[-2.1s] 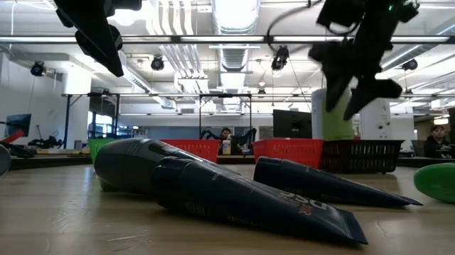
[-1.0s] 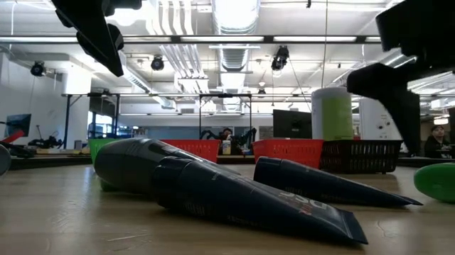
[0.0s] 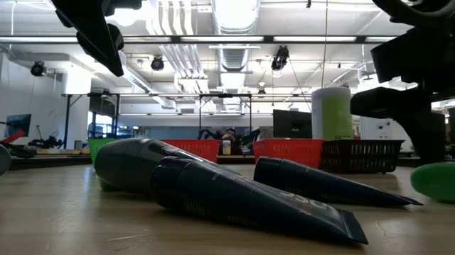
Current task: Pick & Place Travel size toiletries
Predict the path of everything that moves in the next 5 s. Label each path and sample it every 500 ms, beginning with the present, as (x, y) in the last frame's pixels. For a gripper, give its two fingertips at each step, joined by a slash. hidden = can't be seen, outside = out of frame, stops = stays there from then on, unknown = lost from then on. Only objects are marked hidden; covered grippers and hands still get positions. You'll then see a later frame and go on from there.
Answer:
green travel bottle: (444, 182) (364, 78) (319, 41) (306, 27) (293, 19) (290, 13) (279, 24) (237, 47) (171, 59) (182, 114) (186, 120)
robot's left gripper: (121, 75)/(113, 58) (153, 47)/(139, 25) (228, 9)/(213, 26) outside/(264, 17) (281, 6)/(273, 26) (284, 10)/(277, 26) (280, 17)/(277, 25) (226, 54)/(224, 60) (166, 70)/(175, 68) (177, 116)/(185, 114) (178, 121)/(188, 119)
robot's right gripper: outside/(444, 185) (394, 85)/(375, 97) (343, 40)/(336, 63) (320, 25)/(315, 49) (312, 17)/(308, 42) (310, 12)/(305, 38) (307, 14)/(303, 41) (322, 23)/(322, 55) (322, 29)/(337, 47) (324, 43)/(337, 56) (327, 47)/(340, 60)

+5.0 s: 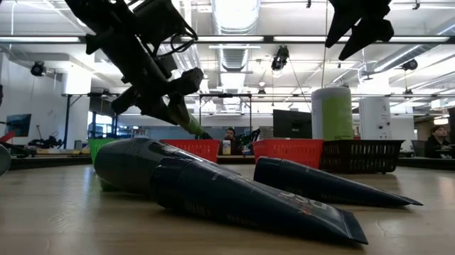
green travel bottle: hidden hidden hidden hidden hidden hidden hidden (173, 115) (199, 108) hidden hidden
robot's left gripper: (178, 122)/(188, 119) (184, 115)/(203, 108) (143, 83)/(111, 71) (146, 138)/(108, 148) (132, 160)/(97, 166) (126, 172)/(94, 177) (122, 172)/(95, 175) (175, 118)/(183, 109) (186, 124)/(200, 114) (194, 108)/(211, 92) (170, 94)/(167, 72)
robot's right gripper: (327, 47)/(340, 60) (327, 47)/(340, 60) (336, 49)/(343, 62) (339, 64)/(344, 77) (337, 61)/(342, 73) (337, 61)/(341, 73) (337, 61)/(341, 74) (332, 64)/(339, 74) stops

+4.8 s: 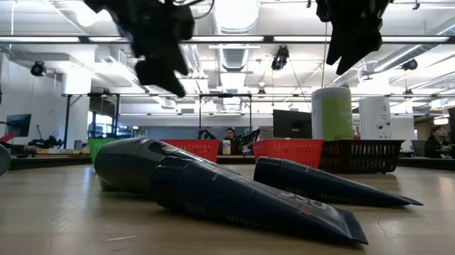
navy shave cream tube: (331, 184) (331, 184) (331, 184) (331, 184) (331, 184) (330, 166) (301, 140) (310, 160) (314, 166) stops
robot's left gripper: (183, 95)/(186, 75) (157, 98)/(149, 75) (128, 96)/(113, 76) (124, 97)/(108, 78) (125, 97)/(111, 79) (132, 95)/(119, 81) (141, 86)/(137, 71) (146, 93)/(146, 86) (163, 104)/(164, 99) (161, 105)/(160, 96) (160, 105)/(160, 97)
robot's right gripper: (329, 65)/(338, 75) (342, 49)/(345, 72) (320, 118)/(315, 133) (286, 138)/(281, 148) (271, 192)/(274, 182) (274, 188)/(277, 184) (275, 53)/(285, 61) (274, 98)/(278, 99) (319, 134)/(324, 138) (312, 149)/(318, 149) (326, 176)/(328, 172)

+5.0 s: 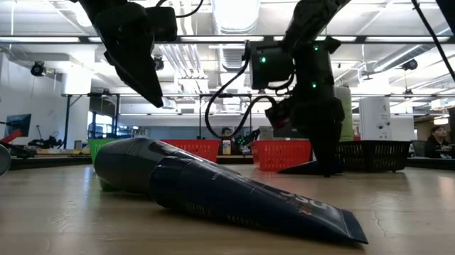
navy shave cream tube: (314, 166) (314, 162) (297, 139) (274, 113) hidden hidden hidden hidden hidden hidden hidden
navy shave cream tube: (252, 202) (252, 202) (252, 202) (252, 202) (252, 202) (252, 202) (252, 202) (252, 202) (253, 202) (254, 207) (261, 209)
gray tapered bottle: (162, 167) (162, 167) (162, 167) (162, 167) (162, 167) (162, 167) (162, 167) (162, 167) (158, 167) (153, 167) (151, 168)
robot's left gripper: (160, 105)/(160, 97) (159, 106)/(156, 99) (159, 106)/(157, 99) (162, 103)/(162, 97) (164, 101)/(163, 94) (153, 104)/(150, 97) (118, 80)/(100, 69) (97, 66)/(79, 52) (96, 67)/(75, 56) stops
robot's right gripper: (326, 176)/(328, 172) (327, 171)/(328, 170) (311, 113)/(315, 119) (269, 137)/(279, 142) (263, 136)/(281, 143) (276, 80)/(285, 98) (275, 66)/(276, 89) (246, 102)/(250, 129) (183, 141)/(227, 158) (211, 193)/(248, 191) (176, 194)/(225, 193)

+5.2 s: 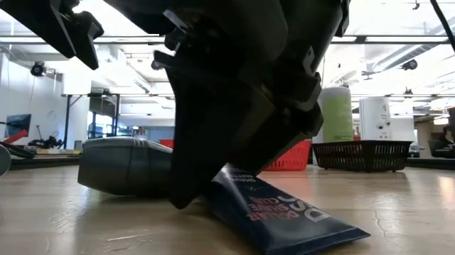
navy shave cream tube: (265, 208) (284, 135) (303, 62) (293, 91) (284, 121) (276, 145) hidden hidden hidden hidden hidden
robot's left gripper: (96, 67)/(73, 56) (97, 67)/(75, 57) (104, 65)/(85, 56) (109, 62)/(92, 54) (110, 62)/(94, 54) (110, 62)/(94, 54) (109, 62)/(92, 54) (39, 97)/outside (32, 100)/outside (22, 123)/outside (8, 152)/outside
robot's right gripper: (184, 213)/(225, 205) (248, 184)/(258, 180) (269, 74)/(278, 76) (255, 111)/(264, 113) (263, 139)/(272, 139) (258, 142)/(273, 142) (232, 98)/(247, 101) (263, 84)/(272, 91) (297, 18)/(306, 47) (272, 13)/(283, 34) (282, 36)/(292, 49)

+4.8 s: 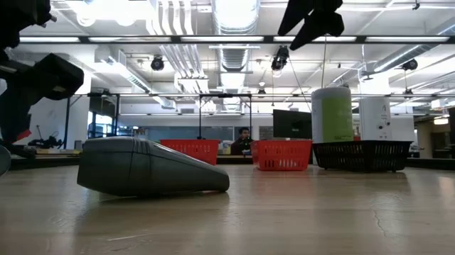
gray travel bottle: (1, 161) (1, 161) (10, 147) (92, 113) (134, 114) (144, 133) (142, 141) stops
robot's left gripper: (6, 142)/outside outside (12, 161)/outside (107, 109)/(110, 100) (136, 118)/(149, 108) (144, 129)/(160, 118) (144, 116)/(161, 102) (147, 59)/(154, 34) (136, 50)/(136, 18) (125, 56)/(111, 22) (132, 62)/(116, 26)
robot's right gripper: (281, 35)/(291, 49) (282, 39)/(291, 51) (282, 39)/(292, 52) (281, 38)/(292, 53) (279, 38)/(293, 53) (278, 38)/(293, 53) (279, 43)/(295, 57) (231, 46)/(245, 70) (266, 48)/(255, 82) (238, 58)/(244, 87) (282, 44)/(278, 48)

